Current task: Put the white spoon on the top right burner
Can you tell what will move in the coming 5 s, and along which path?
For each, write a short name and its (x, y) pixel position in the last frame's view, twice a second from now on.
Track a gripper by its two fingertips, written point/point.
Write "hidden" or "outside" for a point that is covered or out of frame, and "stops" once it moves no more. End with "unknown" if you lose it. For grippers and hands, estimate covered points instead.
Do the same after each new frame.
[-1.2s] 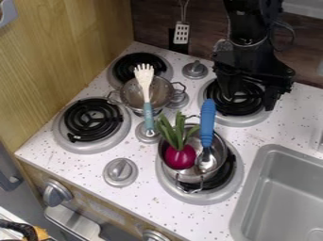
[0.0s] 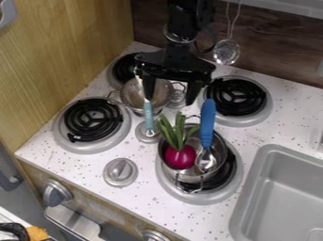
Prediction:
white pasta spoon with teal handle: (146, 98) (146, 98) (146, 98) (145, 99) (143, 100) (143, 98) (161, 82) (196, 74) (229, 90) (255, 98) (248, 94)
black robot gripper: (148, 100)/(189, 105) (134, 107)/(172, 110) (133, 115)/(169, 113) (137, 122)/(166, 119) (139, 127)/(159, 125) (141, 127)/(154, 126) (154, 110)/(168, 111) (187, 102)/(201, 105) (221, 119)/(236, 121) (247, 127)/(262, 129) (237, 122)/(251, 124)

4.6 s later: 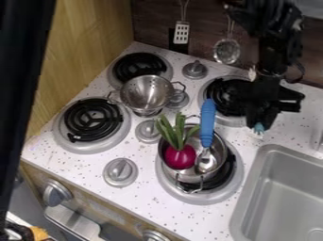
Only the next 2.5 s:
white pasta spoon with teal handle: (259, 99) (245, 92) (230, 94) (229, 96) stops
metal spoon with blue handle: (207, 136) (207, 136) (204, 136) (197, 136) stops
black robot gripper: (251, 127)/(266, 129) (233, 121)/(247, 123) (217, 119)/(231, 121) (199, 117)/(229, 123) (201, 102)/(238, 107) (193, 93)/(233, 96)

